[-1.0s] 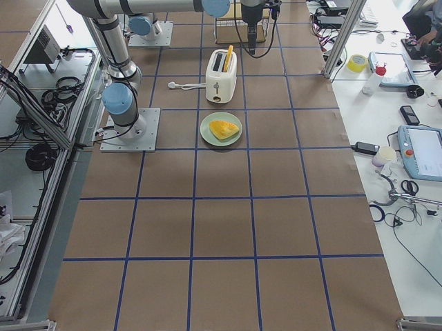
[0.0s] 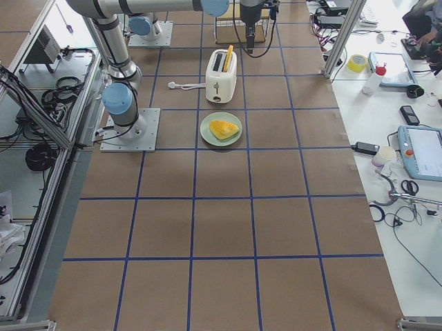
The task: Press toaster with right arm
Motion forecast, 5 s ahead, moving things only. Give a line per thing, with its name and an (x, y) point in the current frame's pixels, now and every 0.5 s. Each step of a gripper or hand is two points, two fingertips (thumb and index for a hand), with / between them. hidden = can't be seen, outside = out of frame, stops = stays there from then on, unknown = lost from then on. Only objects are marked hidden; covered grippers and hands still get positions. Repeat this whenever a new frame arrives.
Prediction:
black robot gripper: (250, 53)/(250, 52) (243, 57)/(244, 56) (237, 60)/(238, 60) (230, 64)/(232, 64) (221, 76)/(223, 76) (218, 81)/(220, 81) (217, 83)/(218, 83) (216, 85)/(218, 85) (216, 86)/(218, 86) stops

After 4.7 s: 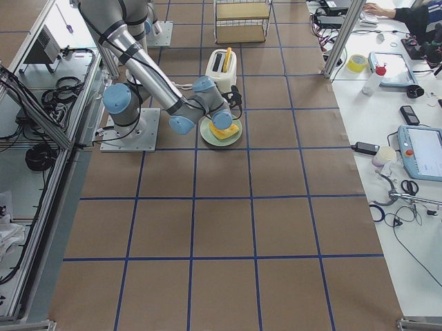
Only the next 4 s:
black robot gripper: (216, 88)/(218, 88) (215, 90)/(217, 90) (214, 92)/(215, 92) (213, 93)/(215, 93) (218, 86)/(219, 86) (227, 73)/(229, 73) (237, 61)/(238, 61) (247, 56)/(248, 55) (258, 51)/(258, 50)
human hand: (365, 12)/(360, 10) (368, 11)/(365, 8) (372, 10)/(369, 7) (374, 10)/(372, 6) (374, 10)/(372, 6) (375, 10)/(373, 6) (376, 10)/(374, 6) (380, 13)/(377, 9) (384, 16)/(380, 12)

